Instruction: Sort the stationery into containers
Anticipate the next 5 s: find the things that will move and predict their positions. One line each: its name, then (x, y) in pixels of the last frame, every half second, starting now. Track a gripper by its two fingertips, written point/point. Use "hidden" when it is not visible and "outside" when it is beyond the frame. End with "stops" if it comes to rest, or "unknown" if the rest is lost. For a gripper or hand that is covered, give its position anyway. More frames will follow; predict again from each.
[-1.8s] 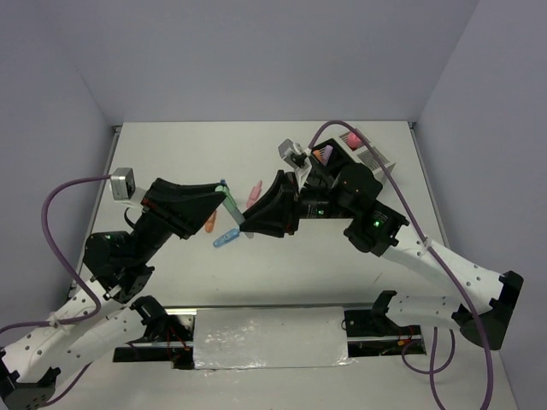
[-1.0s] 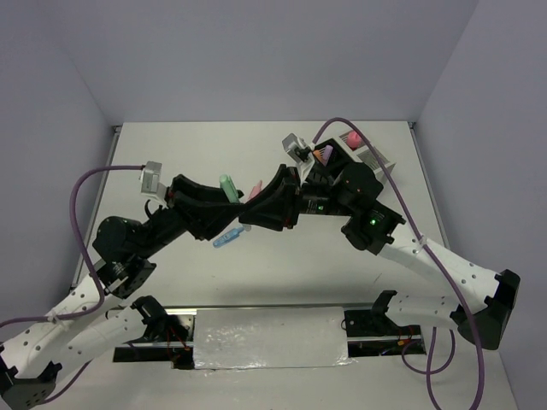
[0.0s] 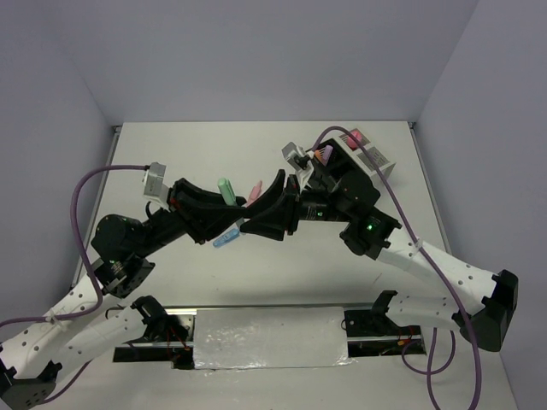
green highlighter: (232, 205) (233, 202) (232, 202) (232, 203) (235, 204) (237, 208) (238, 211) (233, 207) (228, 202) (224, 197) (239, 203)
robot's left gripper: (245, 200)/(246, 208) (245, 198)/(247, 205) (245, 197)/(246, 203) (240, 183)/(248, 207) (236, 178)/(247, 199) (236, 182)/(244, 208) (241, 189)/(243, 197) (242, 188)/(244, 195) (231, 185)/(233, 192) (230, 180)/(233, 185) (253, 186)/(257, 193)
robot's right gripper: (240, 226)/(240, 214) (231, 235)/(230, 223) (228, 222)/(228, 214) (229, 225)/(229, 218) (233, 228)/(233, 220) (235, 231)/(234, 223) (235, 234)/(235, 225) (232, 228)/(233, 221) (226, 223)/(227, 217) (224, 221)/(225, 214) (229, 227)/(229, 220)

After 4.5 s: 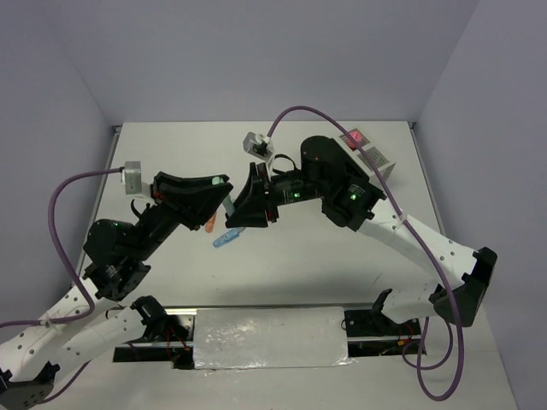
green highlighter: (225, 197) (240, 203) (268, 170) (337, 124) hidden hidden (327, 165) stops
robot's left gripper: (232, 180)/(235, 186) (253, 187)/(257, 193) (201, 164)/(227, 165) (165, 203)/(196, 207) (165, 218)/(196, 223) (169, 219)/(200, 226) (162, 218)/(194, 222) (147, 218)/(181, 214) (199, 226)/(226, 226) (211, 234)/(235, 237) (223, 240)/(236, 243)
robot's right gripper: (225, 221)/(225, 215) (230, 226)/(230, 220) (253, 185)/(257, 181) (322, 133)/(329, 134) (328, 145)/(335, 146) (322, 150)/(336, 152) (324, 144)/(341, 147) (267, 164)/(297, 163) (268, 209)/(297, 210) (290, 221)/(316, 217) (289, 226)/(314, 219)

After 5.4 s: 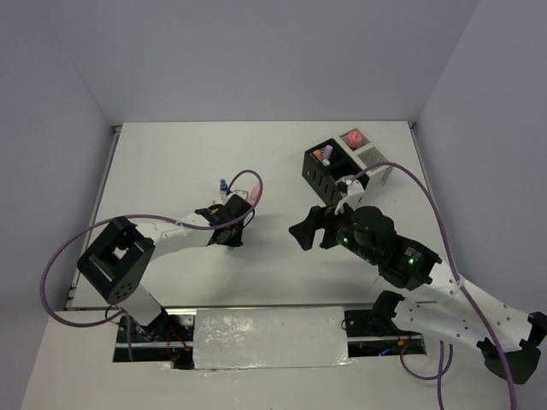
blue translucent pen: (233, 234) (259, 228) (266, 225) (268, 226) (271, 227) (271, 228) (272, 227) (274, 230) (275, 233) (275, 228) (275, 222)
robot's left gripper: (230, 240)/(237, 241) (255, 238)/(261, 240) (262, 234)/(267, 238) (264, 235)/(269, 239) (264, 236)/(269, 240) (266, 238)/(271, 242) (264, 239)/(269, 243) (268, 237)/(273, 241) (268, 241)/(273, 245) (267, 237)/(272, 241) (268, 231)/(274, 235)
robot's right gripper: (291, 228)/(316, 221) (292, 222)/(313, 223) (270, 221)/(284, 222) (267, 220)/(275, 219) (273, 218)/(273, 218) (273, 219)/(280, 217) (274, 218)/(290, 210) (269, 220)/(283, 212) (262, 229)/(274, 218) (287, 225)/(302, 213) (277, 244)/(288, 228)

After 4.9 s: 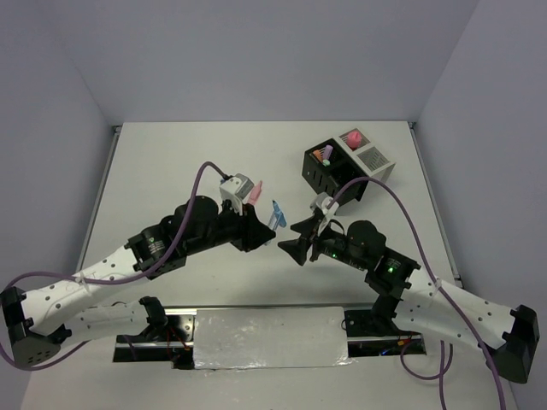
blue translucent pen: (275, 221) (276, 226) (276, 228) (275, 231) (277, 224) (270, 225) (261, 223) (264, 228) (272, 233) (278, 227) (273, 234)
robot's left gripper: (269, 230)/(274, 233) (270, 235)/(275, 238) (271, 237)/(277, 240) (269, 236)/(277, 240) (239, 204)/(266, 213) (256, 256)/(267, 266) (254, 232)/(266, 240) (248, 218)/(261, 224) (247, 224)/(260, 241) (269, 232)/(268, 249) (278, 224)/(278, 224)
robot's right gripper: (278, 243)/(290, 227) (272, 240)/(284, 224) (272, 231)/(279, 222) (274, 229)/(277, 225) (278, 222)/(281, 221) (264, 242)/(266, 243) (257, 248)/(260, 248) (258, 250)/(260, 249) (265, 254)/(266, 252) (267, 246)/(266, 243) (264, 260)/(262, 256)

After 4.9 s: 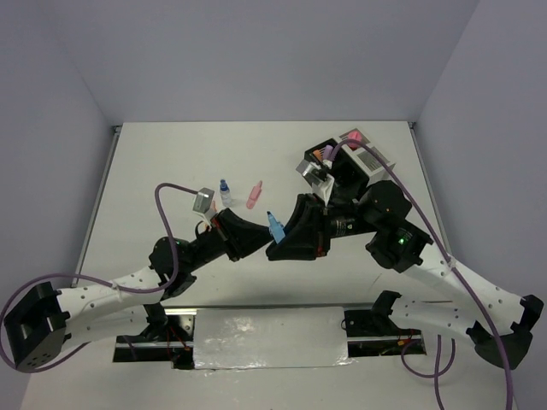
blue translucent pen: (278, 231) (263, 238) (256, 238) (255, 239) (256, 232) (257, 228) (258, 232) (257, 232) (254, 229) (237, 208) (289, 195)
robot's left gripper: (277, 231)/(277, 231) (281, 220)/(281, 220) (268, 211)/(267, 213) (269, 213)/(268, 215) (268, 219)/(268, 222) (228, 204)/(240, 219) (230, 193)/(240, 217) (251, 208)/(253, 217) (252, 209)/(252, 214) (233, 192)/(233, 196) (221, 174)/(247, 174)
robot's right gripper: (267, 255)/(266, 251) (256, 261)/(255, 257) (257, 269)/(256, 266) (256, 268)/(256, 264) (250, 259)/(250, 256) (259, 252)/(259, 248) (256, 260)/(256, 256) (257, 260)/(256, 256) (250, 253)/(250, 249) (239, 230)/(239, 227) (276, 215)/(278, 215)

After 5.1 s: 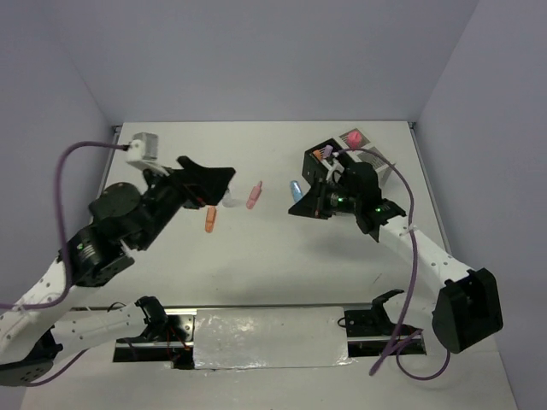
blue translucent pen: (297, 194) (337, 174) (344, 176) (347, 180) (342, 184) hidden (342, 184) stops
orange translucent pen: (210, 217) (210, 217) (210, 217) (210, 217) (210, 217) (210, 217) (210, 217) hidden hidden (264, 233) (273, 237)
robot's left gripper: (207, 170)/(233, 169) (184, 206)/(212, 206) (174, 214)/(201, 214) (173, 216)/(200, 216) (173, 218)/(201, 217) (188, 227)/(216, 220) (198, 219)/(221, 217) (204, 223)/(213, 222) (217, 238)/(225, 237) (262, 250)/(269, 253) (267, 245)/(274, 248)
robot's right gripper: (288, 211)/(290, 212) (324, 183)/(325, 186) (337, 181)/(337, 184) (336, 181)/(336, 187) (336, 166)/(337, 180) (311, 188)/(323, 189) (316, 212)/(327, 208) (317, 216)/(329, 211) (315, 217)/(326, 211) (289, 232)/(297, 231) (275, 232)/(285, 232)

